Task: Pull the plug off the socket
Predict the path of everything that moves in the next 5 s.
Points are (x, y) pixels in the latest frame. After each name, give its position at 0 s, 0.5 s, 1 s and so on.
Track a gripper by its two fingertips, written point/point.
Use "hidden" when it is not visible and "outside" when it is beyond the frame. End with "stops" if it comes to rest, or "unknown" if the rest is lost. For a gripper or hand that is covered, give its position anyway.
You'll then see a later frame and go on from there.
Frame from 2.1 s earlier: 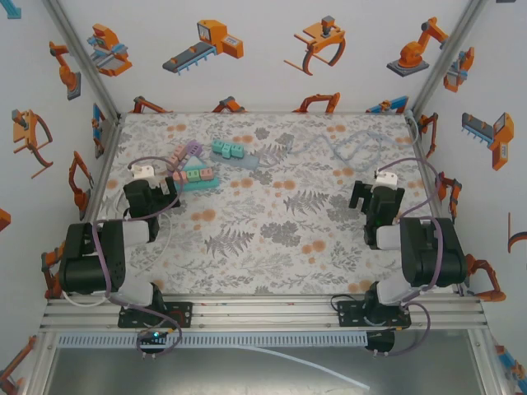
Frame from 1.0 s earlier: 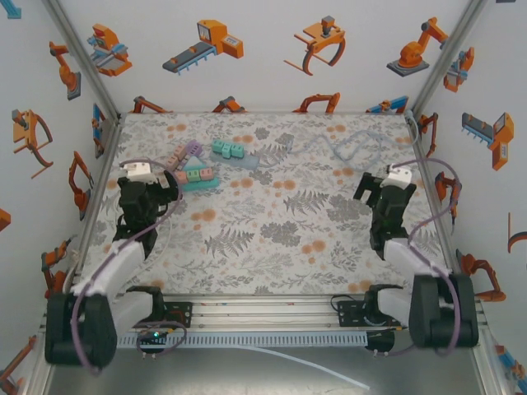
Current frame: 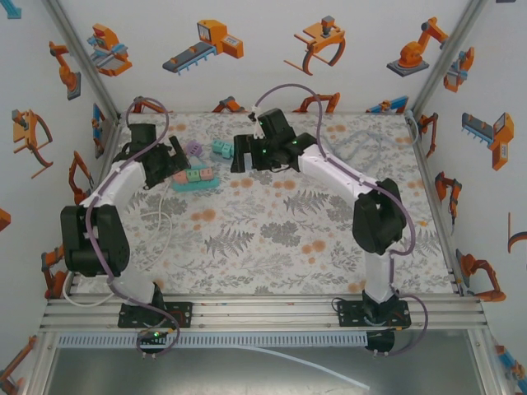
teal triangular socket: (195, 177) (211, 189) (227, 200) (242, 214) (246, 215) (252, 221) (253, 223) (253, 224) stops
dusty pink plug: (207, 174) (223, 186) (240, 199) (257, 210) (260, 212) (264, 222) (265, 223) (266, 224) stops
green plug: (193, 175) (209, 187) (226, 199) (243, 213) (246, 214) (250, 219) (251, 220) (252, 222) (253, 223) stops
salmon pink plug: (179, 177) (196, 188) (212, 200) (229, 216) (232, 215) (236, 216) (237, 218) (238, 220) (239, 223) (238, 226) (239, 228)
robot's left gripper: (159, 167)/(184, 155) (180, 162)/(204, 157) (207, 176)/(229, 172) (225, 203)/(246, 194) (235, 190)/(254, 186) (243, 196)/(261, 194) (236, 204)/(252, 200) (231, 188)/(252, 187) (239, 188)/(258, 192) (243, 206)/(257, 208) (243, 208)/(255, 209)
robot's right gripper: (233, 155)/(256, 155) (246, 171)/(269, 172) (256, 173)/(280, 174) (272, 181)/(297, 183) (278, 179)/(305, 180) (277, 181)/(304, 177) (274, 181)/(300, 173) (262, 222)/(271, 199) (258, 234)/(258, 219) (256, 229)/(256, 220) (257, 230)/(257, 220)

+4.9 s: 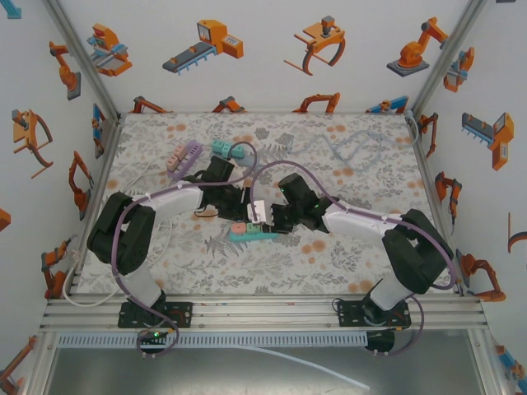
teal triangular socket: (253, 228) (255, 227) (259, 227) (262, 226) (264, 225) stops
dusty pink plug: (268, 226) (270, 226) (273, 224) (273, 221) (262, 207) (280, 189) (298, 226) (295, 241) stops
green plug: (254, 227) (256, 227) (259, 225) (262, 225) (266, 224) (264, 220) stops
salmon pink plug: (238, 228) (241, 227) (244, 226) (248, 225) stops
robot's left gripper: (243, 208)/(255, 210) (245, 207)/(256, 207) (249, 207)/(260, 208) (251, 208)/(262, 208) (254, 207)/(265, 207) (247, 196)/(260, 197) (243, 190)/(260, 196) (234, 213)/(256, 223) (233, 209)/(255, 219) (224, 206)/(249, 214) (210, 194)/(238, 196)
robot's right gripper: (257, 230)/(257, 220) (260, 229)/(259, 220) (262, 228)/(261, 219) (263, 226)/(263, 217) (254, 213)/(254, 202) (277, 181)/(284, 175) (305, 207)/(312, 210) (299, 220)/(305, 224) (300, 226)/(308, 232) (310, 223)/(321, 230) (290, 203)/(304, 193)

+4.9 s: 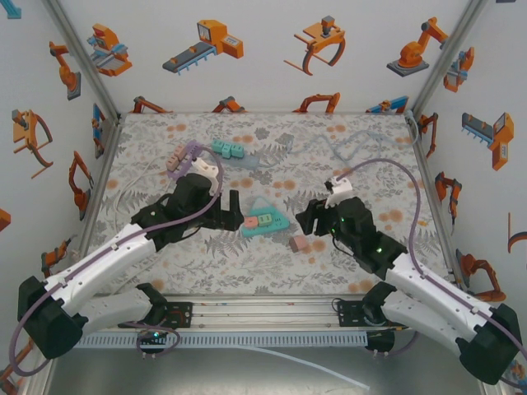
robot's left gripper: (214, 199)/(242, 203) (212, 188)/(238, 186) (224, 182)/(248, 179) (237, 191)/(258, 189) (247, 202)/(262, 202) stops
robot's right gripper: (300, 203)/(315, 200) (273, 217)/(277, 198) (259, 224)/(257, 209) (256, 228)/(254, 215) (255, 226)/(253, 216) (255, 225)/(254, 216) (255, 224)/(254, 215) (255, 224)/(254, 215) (257, 225)/(256, 216) (255, 222)/(254, 213) (261, 209)/(264, 200)

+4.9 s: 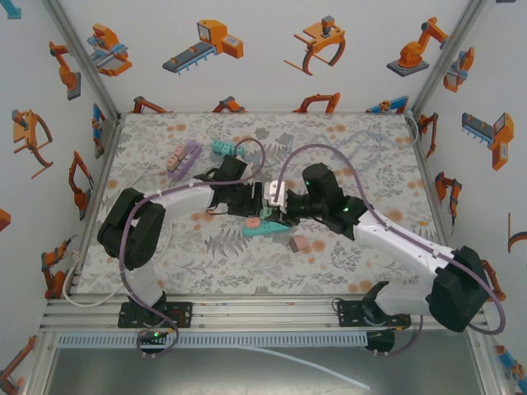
green plug: (267, 213) (282, 206) (281, 238) (280, 242) (280, 247) (279, 251) stops
robot's left gripper: (251, 203)/(265, 204) (245, 198)/(262, 200) (241, 193)/(258, 205) (233, 204)/(251, 220) (232, 203)/(251, 219) (231, 203)/(251, 218) (223, 199)/(247, 211) (219, 190)/(244, 195) (232, 185)/(253, 188) (241, 194)/(258, 195) (246, 203)/(258, 204)
robot's right gripper: (259, 214)/(260, 204) (279, 193)/(286, 191) (284, 220)/(290, 222) (276, 232)/(283, 234) (279, 233)/(288, 236) (285, 234)/(296, 237) (292, 216)/(303, 213) (266, 232)/(267, 217) (248, 232)/(245, 219) (245, 233)/(243, 221) (243, 231)/(241, 221)

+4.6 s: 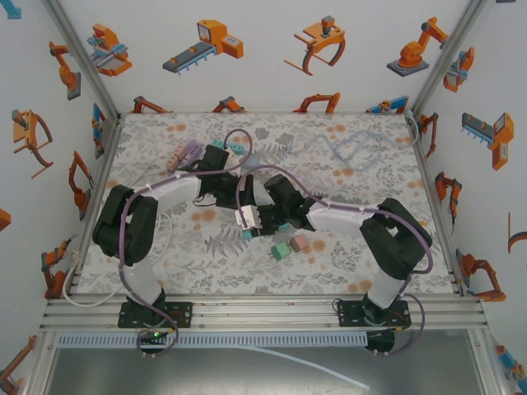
salmon pink plug: hidden hidden hidden hidden hidden hidden hidden (256, 199) (286, 189) (305, 211) (315, 232)
robot's left gripper: (242, 196)/(257, 197) (246, 204)/(259, 204) (248, 207)/(260, 207) (249, 208)/(260, 208) (251, 209)/(262, 209) (252, 209)/(262, 209) (252, 210)/(263, 210) (248, 207)/(261, 208) (238, 193)/(257, 197) (246, 207)/(265, 222) (241, 205)/(261, 219)
robot's right gripper: (244, 233)/(242, 221) (243, 230)/(241, 221) (244, 231)/(243, 221) (244, 231)/(243, 222) (245, 234)/(243, 225) (245, 233)/(244, 224) (232, 229)/(229, 219) (241, 204)/(244, 194) (285, 168)/(292, 169) (313, 205)/(319, 209) (314, 217)/(319, 222)

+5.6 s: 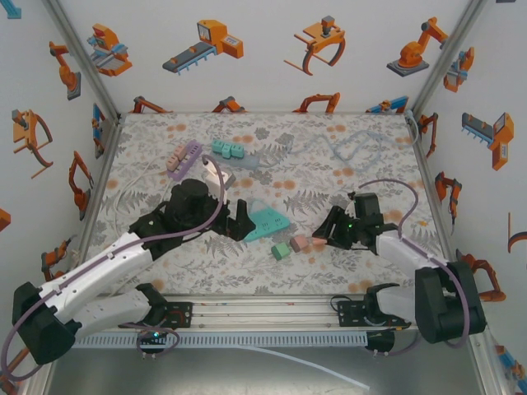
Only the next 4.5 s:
blue power strip with teal plugs: (234, 156) (234, 156) (234, 156) (234, 156) (236, 161) (243, 174) (248, 184) stops
robot's left gripper: (232, 199)/(255, 212) (207, 166)/(236, 167) (201, 118)/(226, 111) (213, 135)/(230, 128) (216, 144)/(232, 138) (226, 163)/(243, 155) (217, 157)/(240, 146) (208, 156)/(227, 149) (221, 178)/(234, 168) (216, 172)/(230, 160)
robot's right gripper: (320, 223)/(330, 230) (302, 202)/(315, 202) (284, 203)/(299, 201) (287, 204)/(302, 203) (286, 206)/(301, 204) (287, 205)/(303, 203) (286, 164)/(308, 166) (272, 159)/(288, 162) (266, 167)/(277, 169) (261, 166)/(274, 168)

